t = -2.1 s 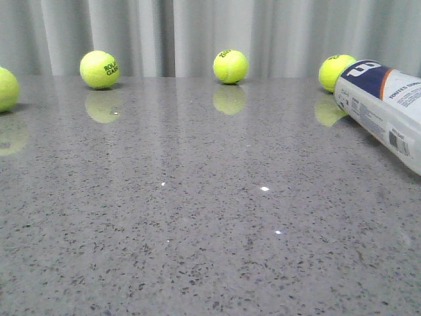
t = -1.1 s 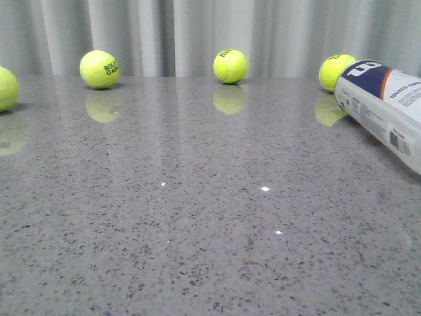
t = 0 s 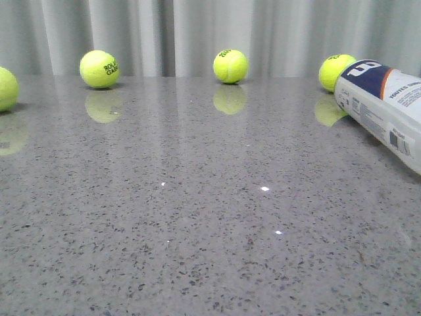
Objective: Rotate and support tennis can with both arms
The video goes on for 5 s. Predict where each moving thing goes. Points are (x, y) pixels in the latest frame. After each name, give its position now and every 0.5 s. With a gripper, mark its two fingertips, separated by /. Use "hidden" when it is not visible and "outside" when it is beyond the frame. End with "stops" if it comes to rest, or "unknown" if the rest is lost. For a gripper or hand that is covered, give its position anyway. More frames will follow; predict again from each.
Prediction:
Wilson tennis ball can: (393, 109) (393, 109) (365, 92) (337, 75) (307, 78) (276, 95) (245, 111) (237, 107) (236, 98) (234, 89) (234, 86)
robot's right gripper: outside (398, 51)/outside (384, 98)/outside (356, 70)/(400, 72) (265, 81)/(265, 62) (249, 119)/(247, 99) (247, 128)/(245, 103) (249, 71)/(266, 52) (318, 14)/(322, 14) outside outside

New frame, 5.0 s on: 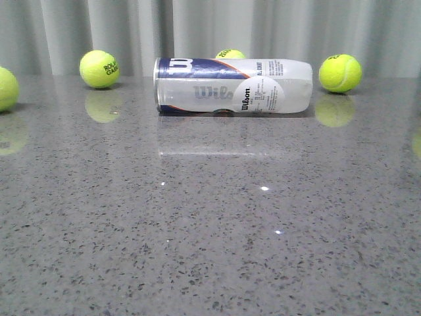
Wilson tennis ball can: (234, 86) (234, 92) (235, 101) (235, 102) (235, 100) (234, 97) (235, 98) (237, 98) (241, 91) (247, 73) (232, 5)
robot's left gripper: outside outside outside outside outside outside (24, 46)/(54, 13) (121, 80)/(143, 47) (176, 78)/(191, 47) (194, 36)/(195, 34) outside

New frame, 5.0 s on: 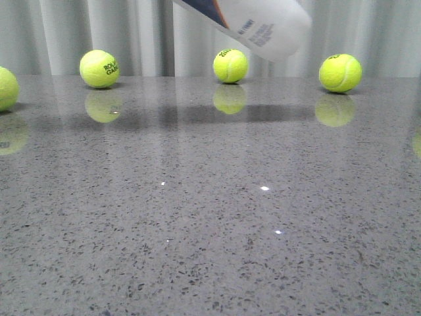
Wilson tennis ball can: (232, 5) (202, 18) (177, 29) (174, 34) (170, 39) (168, 43) stops

